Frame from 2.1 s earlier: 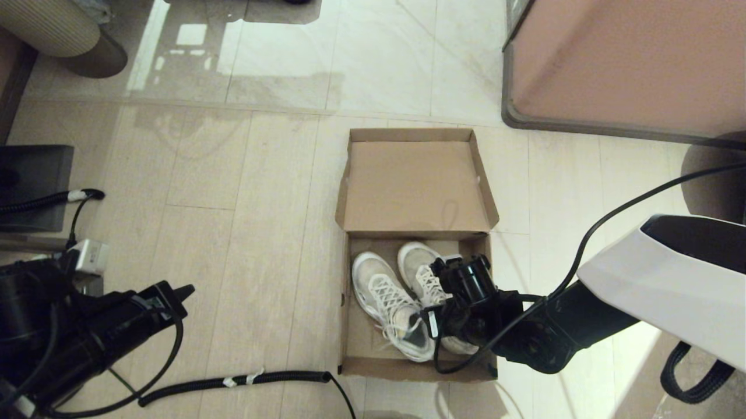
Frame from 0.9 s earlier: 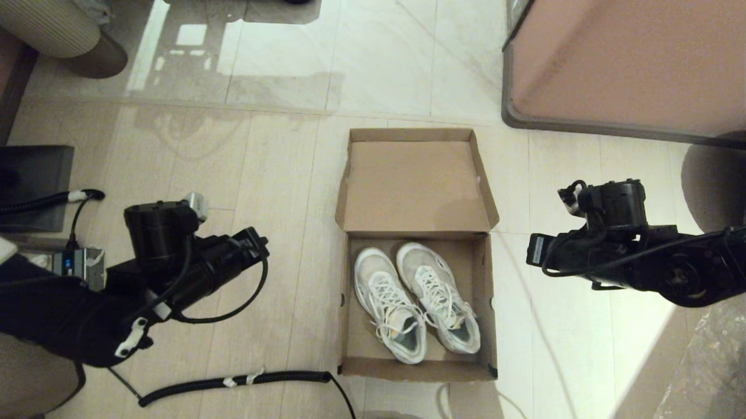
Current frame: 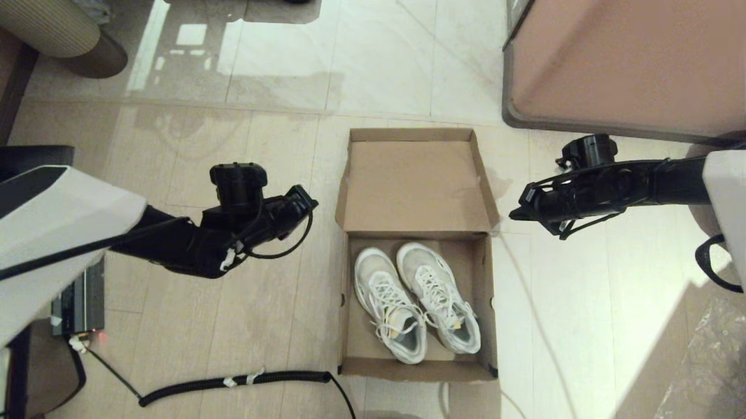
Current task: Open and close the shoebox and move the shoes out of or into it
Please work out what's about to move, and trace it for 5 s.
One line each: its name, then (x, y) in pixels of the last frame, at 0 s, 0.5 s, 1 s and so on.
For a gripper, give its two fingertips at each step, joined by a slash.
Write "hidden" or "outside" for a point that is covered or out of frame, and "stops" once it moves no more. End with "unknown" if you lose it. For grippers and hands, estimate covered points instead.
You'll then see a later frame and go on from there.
brown cardboard shoebox: (417, 254) (417, 254) (417, 254) (417, 255) (415, 259) (415, 260) (419, 264) (423, 269) stops
white sneaker: (389, 306) (389, 306) (389, 306) (389, 307) (387, 309) (386, 309) (391, 315) (396, 322) stops
white sneaker: (438, 298) (438, 298) (438, 298) (438, 299) (436, 304) (435, 306) (440, 310) (445, 315) stops
robot's left gripper: (314, 209)/(315, 208) (334, 207)/(334, 206) (335, 210)/(336, 209) (335, 216)/(336, 216) (331, 235)/(332, 234) (337, 248)/(338, 247) (348, 266)/(349, 265) (344, 273)/(345, 272) (333, 258)/(334, 258) (325, 245)/(326, 244) (333, 225)/(334, 224)
robot's right gripper: (512, 212)/(513, 213) (498, 226)/(499, 227) (488, 224)/(488, 225) (481, 228)/(481, 229) (482, 240)/(482, 242) (485, 242)/(485, 244) (485, 241)/(486, 242) (488, 248)/(489, 249) (499, 251)/(499, 252) (507, 237)/(507, 238) (514, 215)/(515, 216)

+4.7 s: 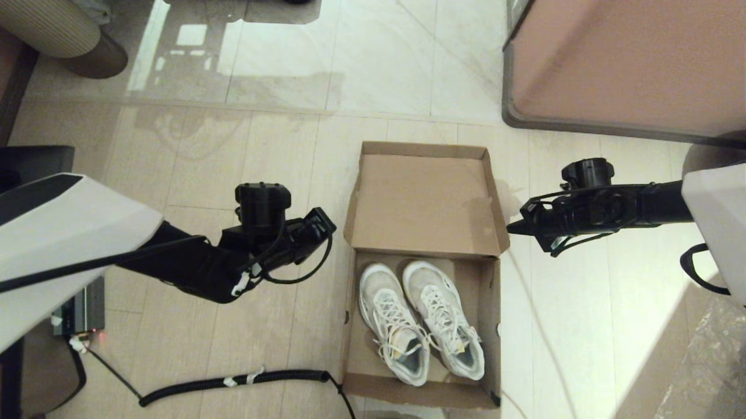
brown cardboard shoebox: (423, 274) (423, 274) (423, 274) (423, 274) (423, 274) (421, 269) (419, 265) (417, 261) (413, 255) (410, 247) (410, 247)
robot's right gripper: (508, 225)/(509, 226) (515, 222)/(516, 223) (509, 208)/(509, 209) (499, 207)/(499, 208) (494, 206)/(494, 208) (487, 209)/(487, 210) (483, 201)/(483, 202) (480, 195)/(480, 196) (476, 192)/(476, 194) (477, 182)/(477, 184) (475, 179)/(475, 180)

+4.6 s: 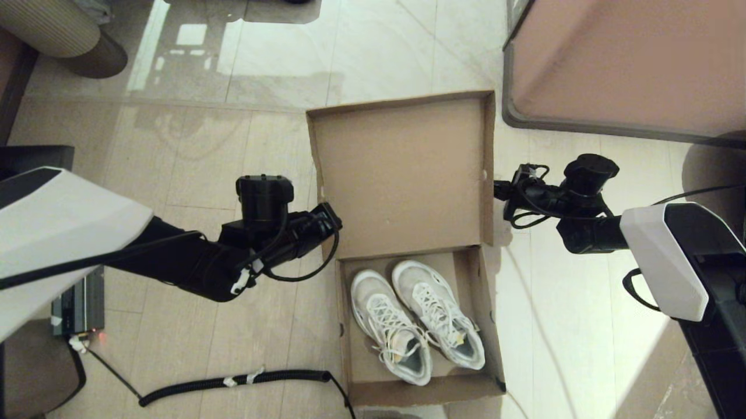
brown cardboard shoebox: (409, 246) (410, 247) (412, 248) (413, 250) (416, 254) (424, 280) (434, 317) (424, 333) stops
robot's left gripper: (337, 226)/(338, 225) (337, 218)/(338, 217) (315, 214)/(316, 213) (239, 245)/(240, 244) (221, 161)/(222, 160) (291, 142)/(291, 141) (305, 142)/(306, 141) (320, 181)/(321, 180) (307, 222)/(308, 221) (290, 236)/(291, 235) (279, 253)/(280, 251)
robot's right gripper: (476, 181)/(476, 182) (475, 178)/(474, 180) (474, 173)/(474, 174) (472, 169)/(472, 170) (479, 158)/(479, 160) (491, 181)/(490, 183) (513, 227)/(512, 229) (562, 281)/(561, 283) (667, 341)/(663, 342) outside outside

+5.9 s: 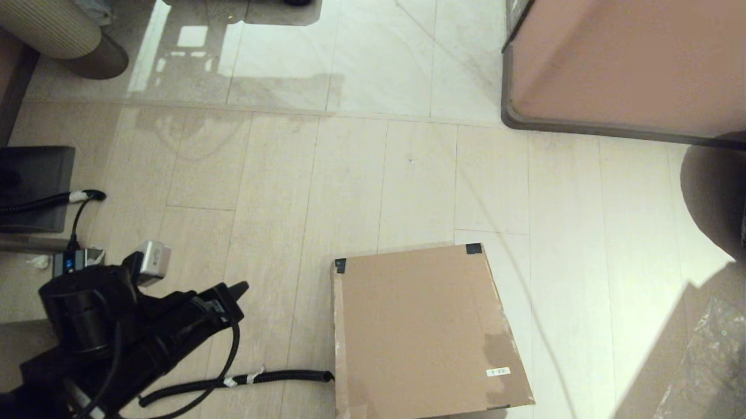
robot's left gripper: (240, 289)/(242, 289) (332, 308)/(333, 308) (393, 395)/(395, 396) (410, 388)/(411, 389) (410, 389)/(411, 390) (367, 384)/(368, 385) (343, 402)/(345, 403) (330, 393)/(331, 394) (313, 377)/(315, 378) (235, 305)/(237, 305) (174, 252)/(176, 252)
robot's right gripper: outside (701, 396)/(703, 395) (619, 286)/(621, 286) (619, 277)/(621, 277) (645, 285)/(647, 284) (655, 286)/(658, 285) (665, 289)/(667, 288) (675, 296)/(677, 296) (704, 335)/(707, 334) outside outside

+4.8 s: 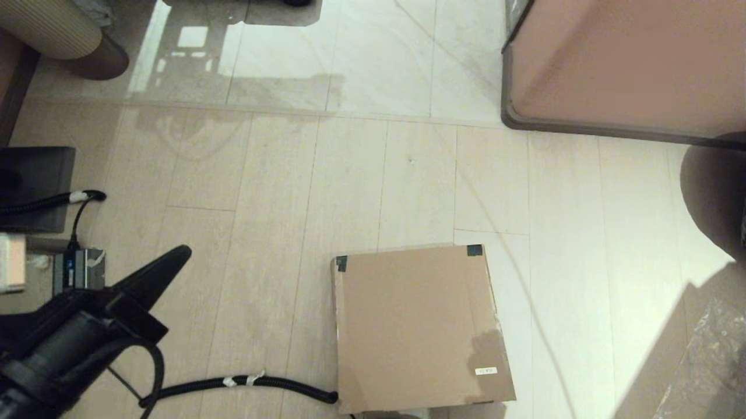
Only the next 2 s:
robot's left gripper: (187, 258)/(189, 259) (134, 285)/(136, 286) outside outside outside

